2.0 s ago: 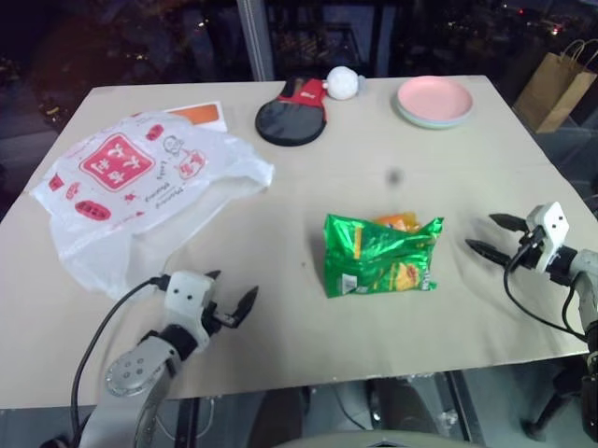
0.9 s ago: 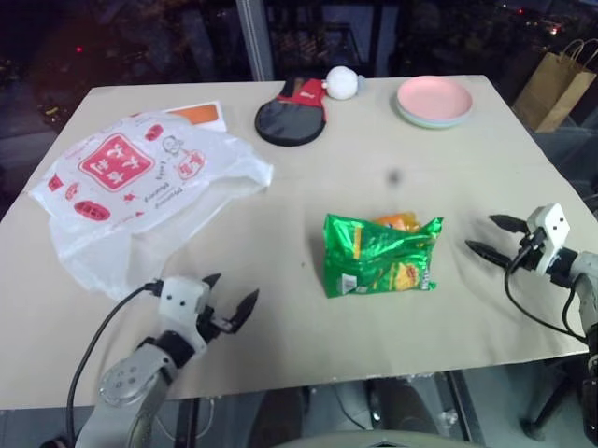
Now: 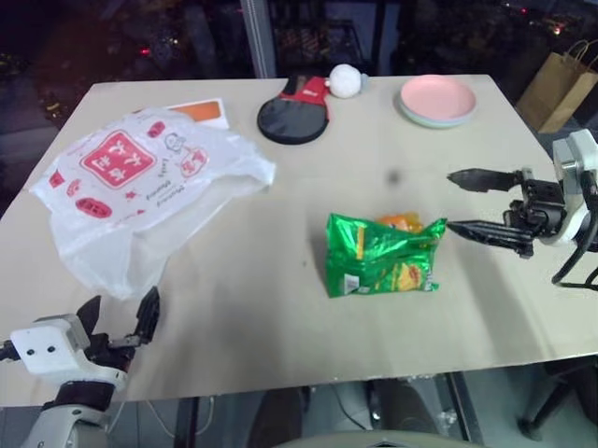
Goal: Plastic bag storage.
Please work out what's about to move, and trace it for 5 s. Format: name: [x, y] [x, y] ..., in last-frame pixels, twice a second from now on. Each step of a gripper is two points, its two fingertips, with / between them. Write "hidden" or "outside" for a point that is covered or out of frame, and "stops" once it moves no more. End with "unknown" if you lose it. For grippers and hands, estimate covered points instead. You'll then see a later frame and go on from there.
white plastic bag with red print: [142, 194] [144, 192] [149, 189] [161, 192] [182, 198] [189, 204] [195, 210] [200, 217] [202, 221] [199, 229] [197, 237]
green snack bag: [382, 257] [384, 257] [385, 257] [387, 256] [387, 253] [368, 258] [339, 265] [314, 267] [322, 248] [299, 249] [276, 250]
left gripper: [100, 295]/[155, 286] [107, 285]/[158, 274] [135, 261]/[165, 252] [182, 245]/[188, 243] [222, 244]/[227, 243] [239, 239]/[244, 238] [255, 233]/[259, 233] [276, 234]/[280, 234] [282, 268]/[287, 268] [289, 267]/[293, 267] [295, 267]/[300, 267]
right gripper: [447, 176]/[446, 224] [427, 187]/[431, 245] [422, 182]/[424, 239] [421, 200]/[419, 244] [422, 237]/[415, 254] [400, 244]/[392, 255] [362, 245]/[356, 254] [331, 244]/[326, 250] [344, 227]/[339, 233] [319, 232]/[315, 238] [295, 237]/[290, 243]

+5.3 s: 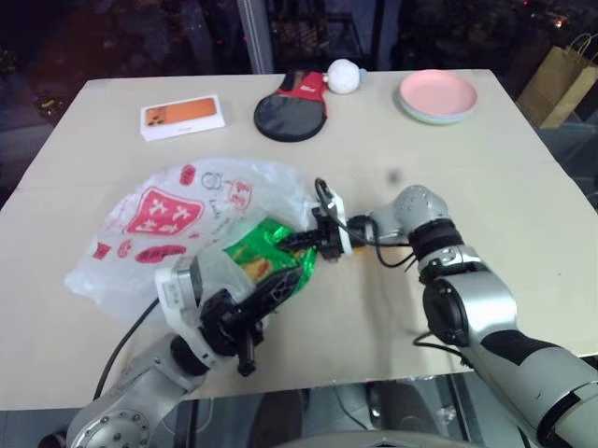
white plastic bag with red print: [195, 242] [229, 207] [270, 167] [279, 172] [285, 171] [283, 169] [279, 170] [276, 175] [278, 175] [281, 175] [283, 176]
green snack bag: [263, 250] [271, 202] [285, 154] [295, 160] [301, 161] [300, 160] [300, 161] [300, 163] [285, 157] [278, 156] [275, 156]
orange soda bottle: [377, 234] [375, 233] [372, 232] [377, 233] [382, 233] [378, 210] [368, 185] [355, 203] [297, 191] [278, 188] [272, 189]
left gripper: [299, 267]/[304, 267] [319, 244]/[324, 244] [338, 210]/[344, 210] [282, 169]/[287, 169] [255, 149]/[260, 149] [251, 151]/[256, 151] [255, 162]/[260, 162] [268, 168]/[272, 168] [287, 182]/[292, 182] stops
right gripper: [280, 240]/[276, 245] [281, 184]/[276, 190] [285, 130]/[279, 136] [343, 162]/[337, 177] [391, 197]/[383, 227] [388, 200]/[378, 235] [379, 181]/[364, 209] [367, 195]/[355, 225] [293, 177]/[286, 190] [298, 164]/[292, 172] [325, 154]/[320, 161]

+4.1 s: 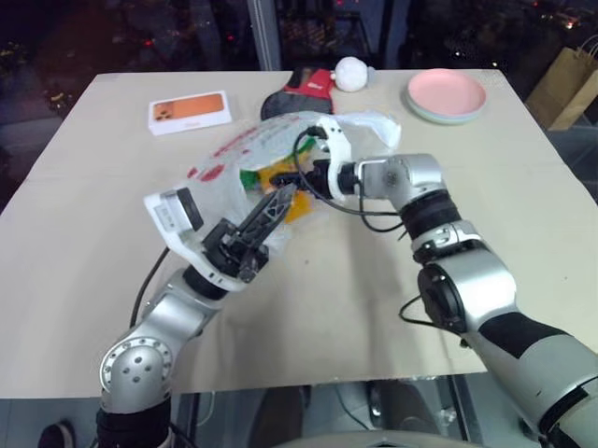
white plastic bag with red print: [278, 175] [281, 175] [284, 176] [285, 174] [324, 118] [326, 173] [290, 224] [306, 238] [285, 245] [280, 258] [276, 262]
green snack bag: [281, 156] [278, 156] [274, 157] [273, 158] [371, 150] [352, 180] [316, 207] [320, 211] stops
orange soda bottle: [283, 188] [277, 189] [270, 190] [267, 188] [318, 195] [295, 214] [268, 233] [259, 246] [259, 257] stops
left gripper: [292, 185]/[296, 185] [291, 183]/[296, 183] [290, 182]/[295, 182] [292, 172]/[296, 172] [195, 11]/[206, 11] [214, 156]/[242, 163] [185, 218]/[221, 234] [236, 189]/[254, 210] [217, 242]/[231, 263] [233, 291]/[249, 306] [205, 315]/[226, 325]
right gripper: [276, 172]/[269, 181] [303, 162]/[297, 170] [331, 152]/[326, 159] [359, 134]/[355, 138] [428, 11]/[421, 12] [461, 152]/[455, 166] [464, 199]/[452, 213] [454, 184]/[440, 198] [449, 188]/[435, 202] [443, 190]/[428, 203] [437, 194]/[425, 206]

